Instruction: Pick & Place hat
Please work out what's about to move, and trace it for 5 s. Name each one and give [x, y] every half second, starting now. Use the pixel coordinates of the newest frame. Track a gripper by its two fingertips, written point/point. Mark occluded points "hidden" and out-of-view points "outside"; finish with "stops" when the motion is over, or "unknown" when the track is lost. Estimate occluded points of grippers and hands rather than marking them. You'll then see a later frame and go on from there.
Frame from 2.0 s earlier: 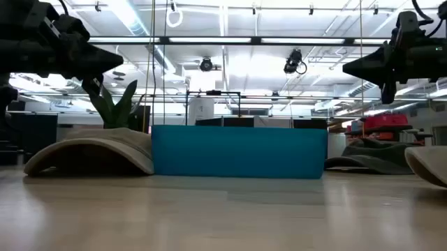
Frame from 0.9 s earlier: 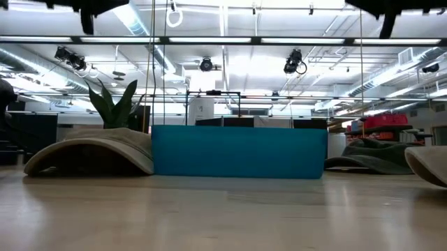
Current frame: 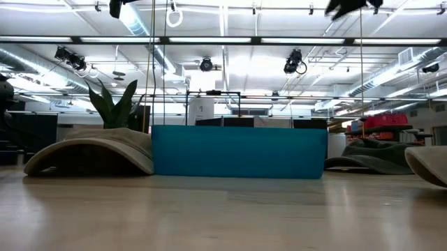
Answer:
dark gray cap: [374, 157] [374, 157] [374, 157] [374, 157] [374, 157] [374, 157] [374, 158] [369, 143] [334, 121] [281, 103] [247, 103]
robot's left gripper: outside outside outside outside outside [163, 3]/[164, 1] stops
robot's right gripper: [325, 22]/[332, 27] [347, 81]/[355, 80] [351, 101]/[364, 97] [355, 116]/[372, 111] [364, 132]/[382, 123] [352, 149]/[369, 142] [356, 159]/[368, 156] [355, 132]/[356, 132] [310, 59]/[310, 59] [264, 38]/[264, 39] [237, 74]/[237, 74]

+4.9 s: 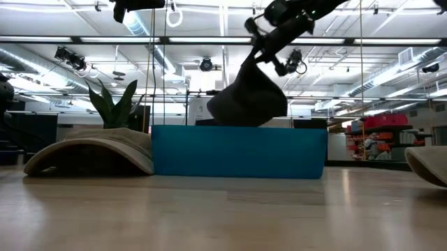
dark gray cap: [249, 99] [241, 118] [241, 129] [238, 137] [240, 139] stops
robot's left gripper: [164, 4]/[164, 2] [164, 4]/[164, 2] [164, 4]/[164, 2] [163, 6]/[164, 3] [163, 6]/[164, 4] [163, 6]/[164, 4] [163, 6]/[164, 3] [167, 18]/[168, 11] [174, 52]/[171, 51] [146, 94]/[140, 93] [131, 128]/[129, 132]
robot's right gripper: [241, 67]/[241, 68] [231, 86]/[231, 87] [224, 97]/[224, 97] [232, 114]/[233, 115] [236, 115]/[247, 125] [238, 102]/[253, 121] [248, 83]/[261, 101] [252, 43]/[260, 64] [252, 45]/[261, 66] [254, 48]/[262, 68] [250, 45]/[258, 66]

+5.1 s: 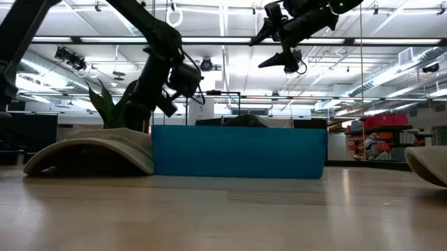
black cap: hidden hidden hidden hidden [110, 117] [138, 70] [191, 44] [206, 48] [209, 49] [213, 52] [216, 69]
robot's left gripper: [129, 131]/[127, 135] [122, 141]/[123, 144] [132, 146]/[134, 147] [127, 142]/[127, 142] [129, 93]/[129, 93] [150, 42]/[150, 42] [200, 13]/[200, 13] [213, 21]/[213, 21] [215, 17]/[214, 17] [211, 24]/[211, 25] [195, 34]/[196, 39]
robot's right gripper: [249, 45]/[258, 66] [244, 44]/[255, 65] [242, 44]/[253, 63] [241, 42]/[252, 62] [244, 45]/[255, 64] [247, 44]/[257, 65] [243, 13]/[246, 38] [243, 17]/[251, 41] [230, 35]/[237, 57] [228, 28]/[228, 29] [230, 2]/[230, 2]

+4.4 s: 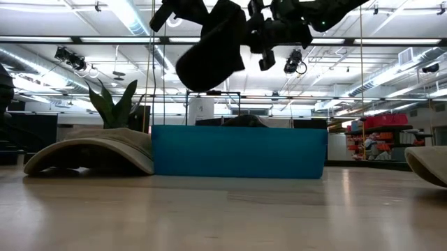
black cap: [212, 50] [216, 67] [219, 84] [224, 101] [231, 118] [237, 135] [242, 145] [244, 143] stops
robot's left gripper: [211, 24]/[211, 24] [200, 31]/[200, 36] [183, 38]/[188, 41] [177, 43]/[180, 46] [180, 42]/[183, 45] [181, 42]/[184, 44] [184, 41]/[187, 43] [184, 41]/[187, 43] [184, 42]/[187, 43] [171, 55]/[169, 53] [67, 73]/[50, 65]
robot's right gripper: [229, 31]/[229, 35] [229, 2]/[229, 2] [227, 35]/[227, 35] [215, 73]/[215, 73] [213, 97]/[213, 97] [232, 130]/[232, 130] [247, 140]/[248, 140] [252, 141]/[255, 142] [247, 108]/[260, 119] [257, 78]/[270, 93] [260, 79]/[274, 92]

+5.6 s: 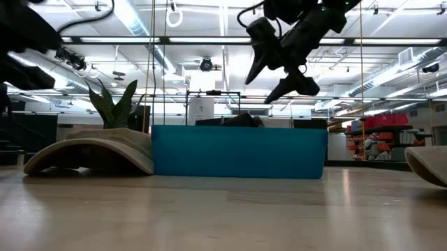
black cap: hidden hidden hidden hidden hidden hidden hidden [167, 8] [176, 9] [184, 10] [190, 12]
robot's right gripper: [247, 84]/[265, 103] [239, 74]/[257, 96] [239, 74]/[257, 96] [239, 70]/[254, 94] [233, 50]/[245, 78] [242, 22]/[247, 59] outside/[263, 11] outside outside outside outside

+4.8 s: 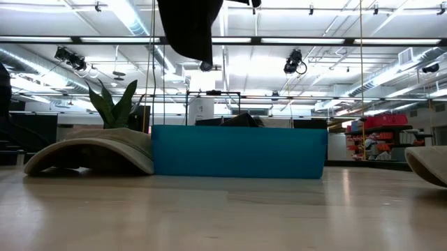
black cap: [189, 11] [190, 13] [191, 15] [214, 32] [240, 31] [244, 19] [238, 13] [238, 12] [236, 12] [221, 23] [201, 39]
robot's left gripper: outside outside outside outside outside outside outside outside outside outside [188, 14]/[188, 14]
robot's right gripper: outside outside/[208, 4] outside [217, 19]/[217, 20] [241, 16]/[241, 17] outside/[240, 0] outside outside outside outside outside

